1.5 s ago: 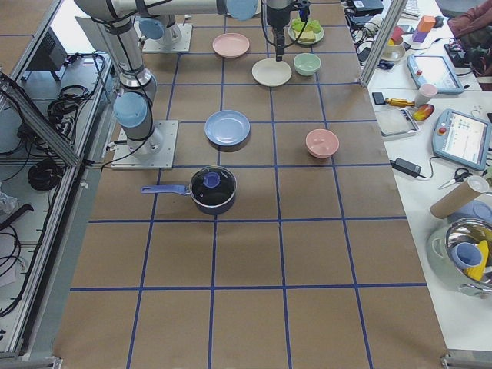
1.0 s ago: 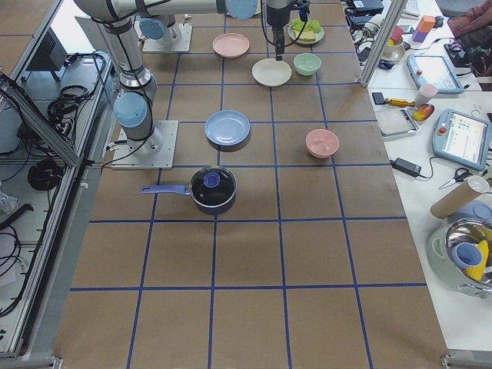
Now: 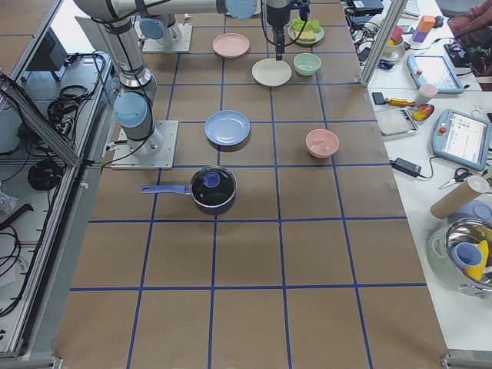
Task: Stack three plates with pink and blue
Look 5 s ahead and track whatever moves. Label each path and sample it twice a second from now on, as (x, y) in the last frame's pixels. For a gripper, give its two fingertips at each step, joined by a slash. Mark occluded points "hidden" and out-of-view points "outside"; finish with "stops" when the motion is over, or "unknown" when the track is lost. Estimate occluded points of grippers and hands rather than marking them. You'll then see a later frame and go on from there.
pink plate: (231, 45) (231, 45) (231, 45) (231, 45) hidden hidden hidden hidden (236, 43) (251, 40) (267, 39)
robot's left gripper: outside outside outside outside outside/(259, 3) (249, 24)/(249, 34) (235, 44)/(235, 55) (231, 51)/(230, 57) (234, 53)/(234, 53) (253, 42)/(253, 42) (272, 45)/(272, 45)
robot's right gripper: (277, 44)/(279, 60) (277, 44)/(279, 60) (277, 44)/(279, 60) (277, 45)/(279, 61) (276, 46)/(278, 62) (272, 54)/(274, 70) (259, 87)/(257, 104) (242, 121)/(241, 137) (231, 134)/(229, 150) (230, 137)/(228, 152) (228, 141)/(228, 149)

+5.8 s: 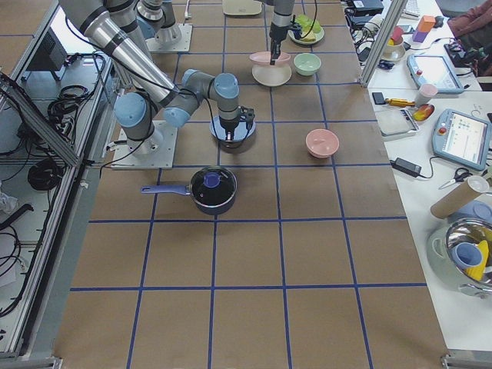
pink plate: (270, 58) (271, 63) (271, 67) stops
blue plate: (232, 126) (242, 119) (254, 111) (268, 102) (280, 91) (280, 68) (276, 69) (273, 69) stops
robot's left gripper: (273, 63)/(273, 63) (273, 70)/(273, 71) (279, 68)/(280, 73) (278, 46)/(278, 57) (263, 10)/(262, 20) outside outside stops
robot's right gripper: (231, 142)/(231, 143) (240, 133)/(240, 134) (256, 126)/(256, 127) (269, 121)/(269, 121) (279, 101)/(278, 101) (276, 79)/(276, 80) (271, 76)/(271, 76) (270, 76)/(269, 77) (280, 74)/(279, 85) (295, 71)/(294, 87) (279, 49)/(279, 66)

